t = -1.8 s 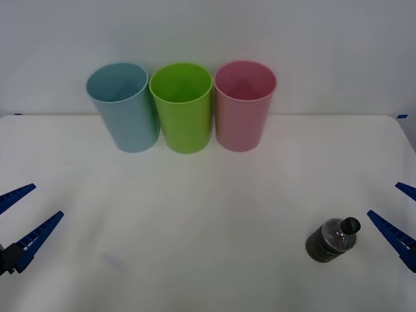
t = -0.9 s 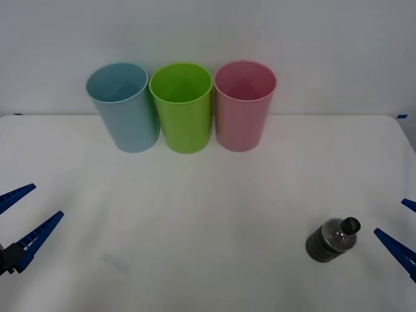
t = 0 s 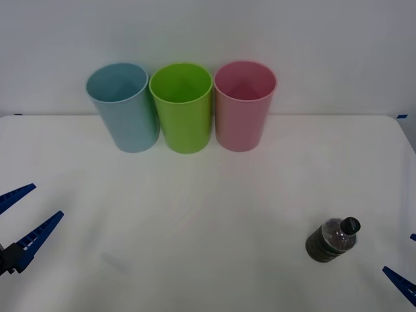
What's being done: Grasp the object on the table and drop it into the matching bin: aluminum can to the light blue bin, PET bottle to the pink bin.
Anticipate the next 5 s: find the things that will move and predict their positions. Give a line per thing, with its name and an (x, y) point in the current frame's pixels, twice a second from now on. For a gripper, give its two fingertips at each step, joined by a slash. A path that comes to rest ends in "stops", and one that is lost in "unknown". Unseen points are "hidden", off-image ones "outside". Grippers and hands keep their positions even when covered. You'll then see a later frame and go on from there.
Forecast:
PET bottle with black cap: (332, 240) (332, 240) (332, 240) (332, 240) (332, 240) (332, 240) (332, 240) (332, 240) (331, 238) (329, 229) (327, 214)
robot's right gripper: (389, 266)/(414, 236) (371, 279)/(394, 250) (355, 273)/(376, 246) (339, 264)/(363, 238) (325, 256)/(350, 232) (313, 247)/(340, 224) (305, 242)/(331, 219) (306, 239)/(329, 220) (314, 231)/(322, 225) (313, 225)/(321, 219) (309, 207)/(317, 200)

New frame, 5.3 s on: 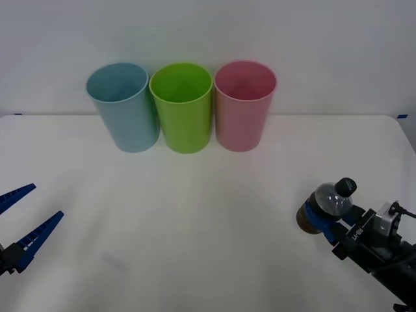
PET bottle with black cap: (326, 207) (324, 192) (324, 174) (326, 140) (325, 107) (307, 84) (289, 61) (262, 50) (250, 44) (247, 44) (247, 46)
robot's right gripper: (307, 200)/(315, 193) (303, 187)/(310, 180) (301, 170)/(308, 162) (303, 137)/(309, 130) (301, 103)/(309, 96) (288, 75)/(296, 70) (269, 58)/(277, 54) (244, 47)/(252, 45) (232, 41)/(241, 38) (231, 37)/(241, 35) (231, 38)/(243, 35)

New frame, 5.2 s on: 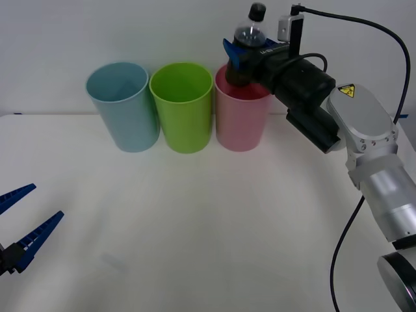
robot's right gripper: (226, 39)/(249, 34) (222, 44)/(256, 36) (235, 56)/(268, 44) (253, 75)/(286, 59) (277, 104)/(308, 84) (304, 138)/(332, 116) (328, 170)/(357, 149) (346, 199)/(376, 178) (348, 227)/(379, 202) (344, 251)/(372, 223) (359, 253)/(390, 224)

